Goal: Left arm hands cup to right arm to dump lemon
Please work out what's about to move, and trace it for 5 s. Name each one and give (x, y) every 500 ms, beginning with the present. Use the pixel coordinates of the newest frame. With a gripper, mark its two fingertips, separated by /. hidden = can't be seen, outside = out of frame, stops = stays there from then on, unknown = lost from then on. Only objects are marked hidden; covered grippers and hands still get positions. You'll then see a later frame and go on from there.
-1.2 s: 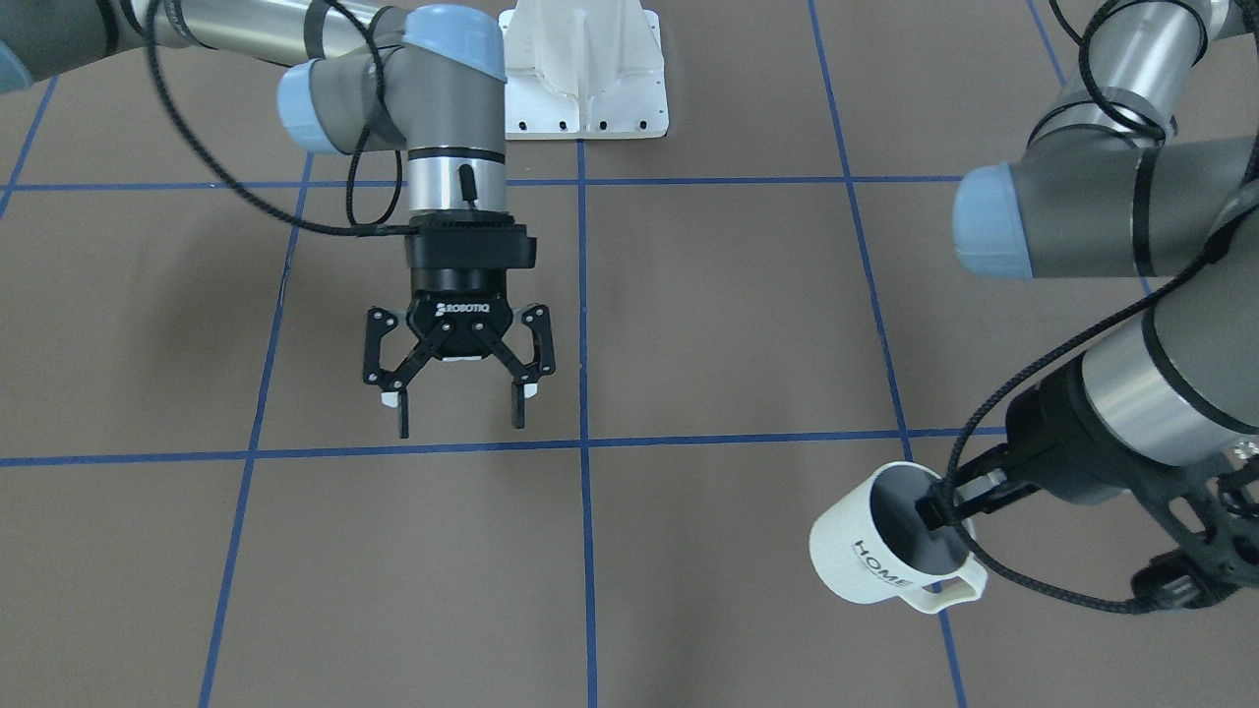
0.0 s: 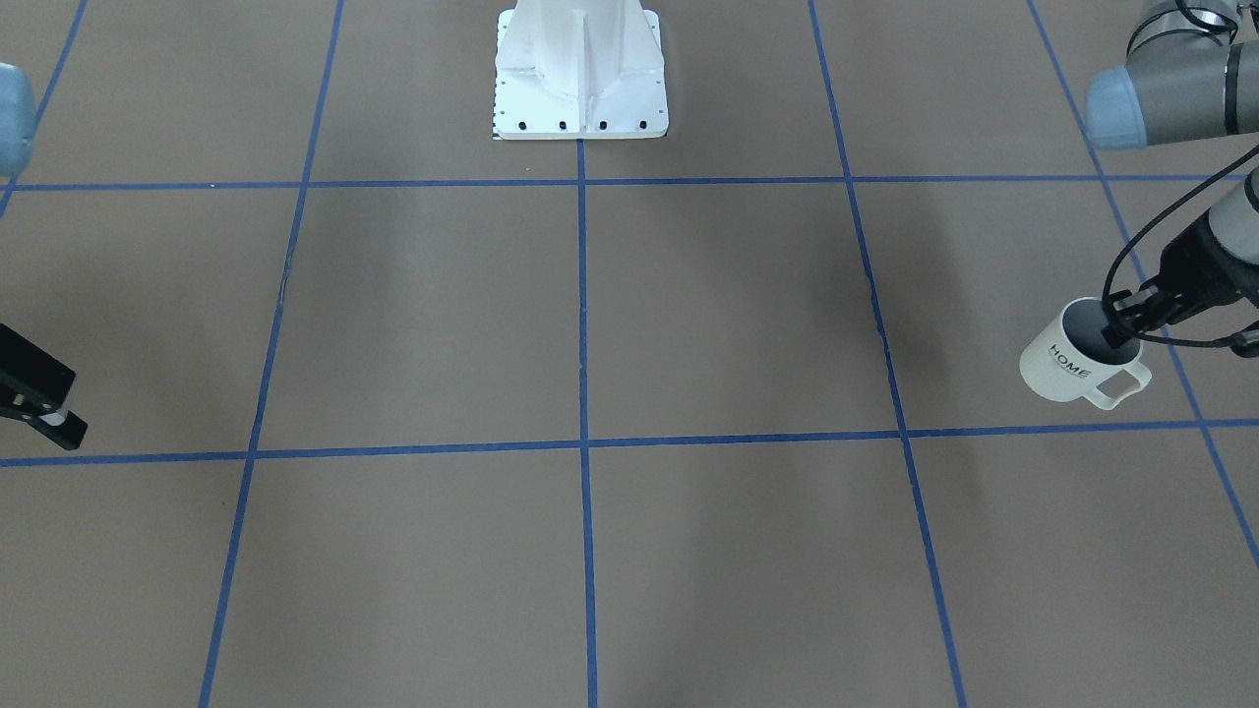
white HOME mug: (1080, 354) (1050, 320) (1037, 310) (1027, 303) (1017, 296) stops
robot's left gripper: (1113, 344)/(1109, 344) (1073, 298)/(1069, 299) (1049, 283)/(1046, 284) (1061, 277)/(1033, 284) (1118, 277)/(1054, 286) (1222, 304)/(1141, 305) outside outside outside outside outside
robot's right gripper: (89, 438)/outside (13, 375)/outside (6, 360)/outside (10, 359)/outside outside outside outside outside outside stops

